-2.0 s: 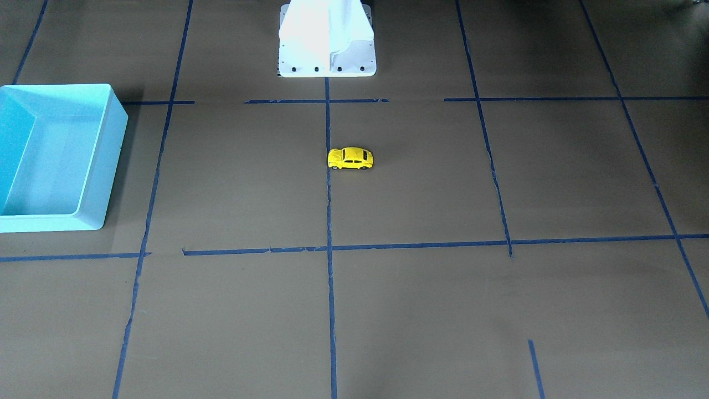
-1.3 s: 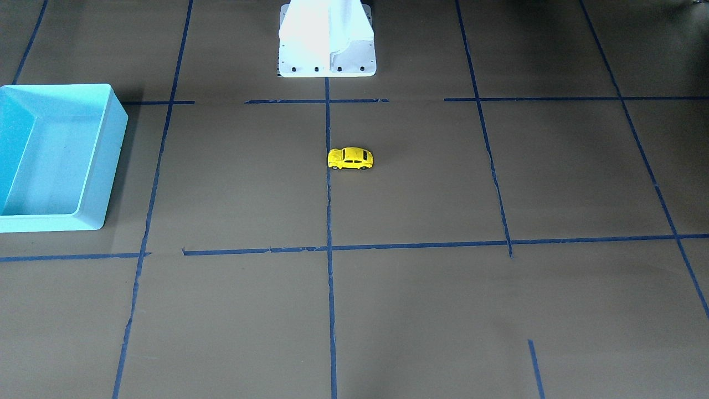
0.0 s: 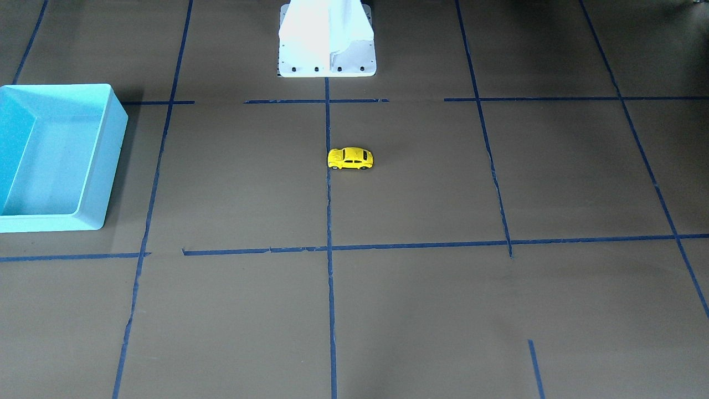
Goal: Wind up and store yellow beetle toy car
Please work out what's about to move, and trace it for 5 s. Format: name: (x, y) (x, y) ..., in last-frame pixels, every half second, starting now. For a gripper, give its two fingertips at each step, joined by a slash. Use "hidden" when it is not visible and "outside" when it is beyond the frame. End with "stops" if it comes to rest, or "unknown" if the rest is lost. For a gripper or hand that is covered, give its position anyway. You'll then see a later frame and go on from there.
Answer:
robot's left gripper: outside outside/(682, 103) (658, 121)/(608, 103) (554, 135)/(516, 109) (474, 128)/(453, 99) (417, 145)/(408, 114) (382, 164)/(378, 133) (369, 172)/(366, 141) (357, 165)/(355, 134) (349, 169)/(348, 139) (342, 176)/(341, 146)

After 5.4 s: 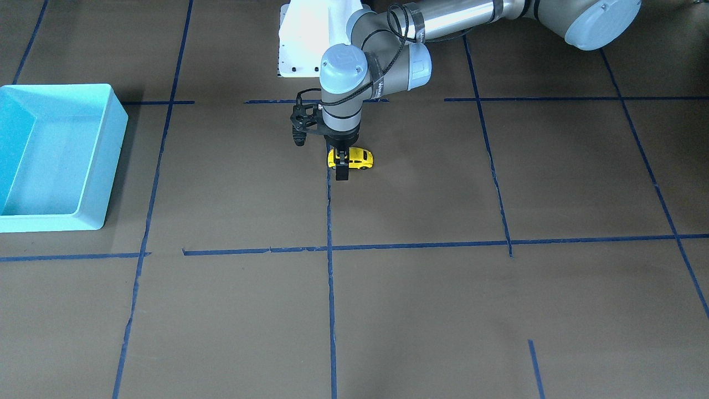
yellow beetle toy car: (350, 158) (350, 157) (350, 156) (350, 155) (353, 160) (357, 165) (360, 169) (385, 172) (412, 175) (386, 172) (328, 164)
robot's left gripper: (341, 178)/(340, 147) (340, 176)/(339, 148) (339, 168)/(338, 150) (338, 165)/(338, 147) (333, 167)/(333, 150) (334, 174)/(335, 157) (346, 178)/(347, 161) (369, 183)/(369, 166) (397, 186)/(396, 168) (427, 187)/(425, 166) (449, 195)/(444, 164)

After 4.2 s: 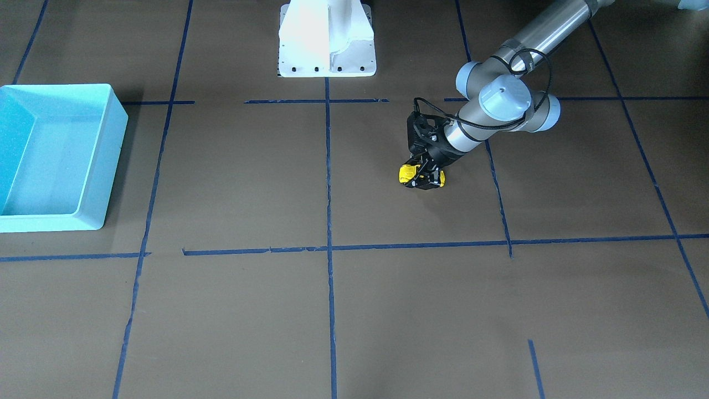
yellow beetle toy car: (422, 176) (364, 169) (306, 161) (233, 151) (153, 139) stops
robot's left gripper: (407, 185)/(407, 168) (439, 191)/(436, 163) (456, 197)/(449, 164) (483, 199)/(469, 163) (509, 181)/(486, 145) (565, 181)/(532, 150) (658, 184)/(613, 160) outside/(673, 165) outside/(708, 148) outside outside
robot's right gripper: outside outside outside outside outside outside outside outside (16, 150)/outside (134, 115)/(106, 149) (173, 107)/(166, 139)

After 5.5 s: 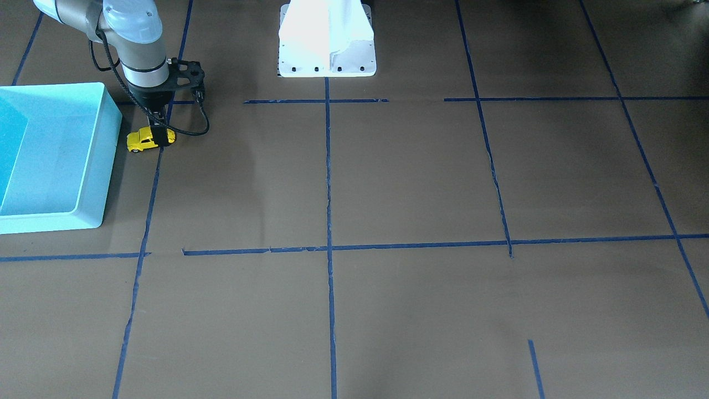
yellow beetle toy car: (151, 139) (151, 139) (151, 139) (151, 139) (148, 131) (136, 129) (103, 136) (70, 143) (49, 151) (56, 160) (62, 166)
robot's right gripper: (163, 113)/(168, 144) (153, 117)/(160, 148) (148, 120)/(155, 151) (146, 125)/(153, 155) (146, 130)/(149, 146) (136, 118)/(136, 136) (50, 120)/(45, 139) (11, 135)/(5, 155) (52, 145)/(47, 164) (57, 156)/(52, 174) (63, 160)/(59, 178)

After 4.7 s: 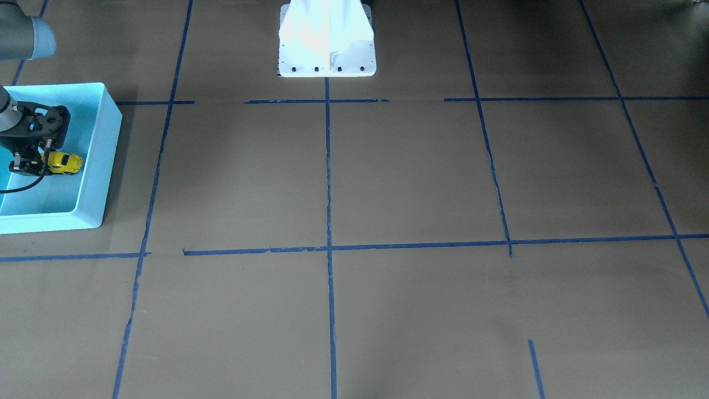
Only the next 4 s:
robot's right gripper: (58, 157)/(54, 175) (64, 159)/(59, 179) (55, 142)/(44, 176) outside outside outside outside outside outside

